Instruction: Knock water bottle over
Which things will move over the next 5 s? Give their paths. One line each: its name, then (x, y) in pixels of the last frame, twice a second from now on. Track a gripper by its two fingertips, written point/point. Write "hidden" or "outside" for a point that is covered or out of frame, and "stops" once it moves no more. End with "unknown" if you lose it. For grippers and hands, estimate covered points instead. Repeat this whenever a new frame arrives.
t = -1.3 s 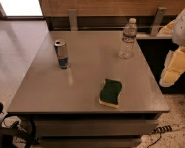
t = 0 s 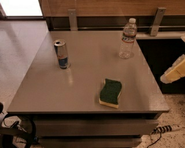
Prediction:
clear plastic water bottle: (128, 40) (128, 40) (128, 40) (128, 40) (128, 40) (128, 40) (128, 40) (127, 40) (127, 40) (129, 38) (131, 35)
robot gripper with yellow fingers: (162, 80)/(182, 38) (157, 63)/(184, 33) (152, 50)/(183, 26) (148, 42)/(181, 21) (137, 44)/(165, 26) (124, 45)/(147, 31) (117, 44)/(136, 31) (119, 40)/(130, 33) (120, 39)/(127, 34) (121, 37)/(129, 32) (123, 35)/(131, 29)

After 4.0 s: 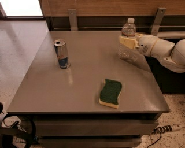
clear plastic water bottle: (127, 40) (129, 38) (131, 35) (132, 34) (133, 35) (134, 36) (132, 40) (129, 44) (124, 47) (121, 50) (121, 50)
robot gripper with yellow fingers: (120, 39)/(127, 34) (121, 37)/(129, 32) (123, 35)/(131, 29) (124, 35)/(133, 28) (125, 37)/(132, 29) (125, 39)/(132, 31) (123, 43)/(129, 35) (120, 47)/(125, 39) (115, 51)/(120, 43) (112, 54)/(116, 46) (112, 55)/(116, 46)

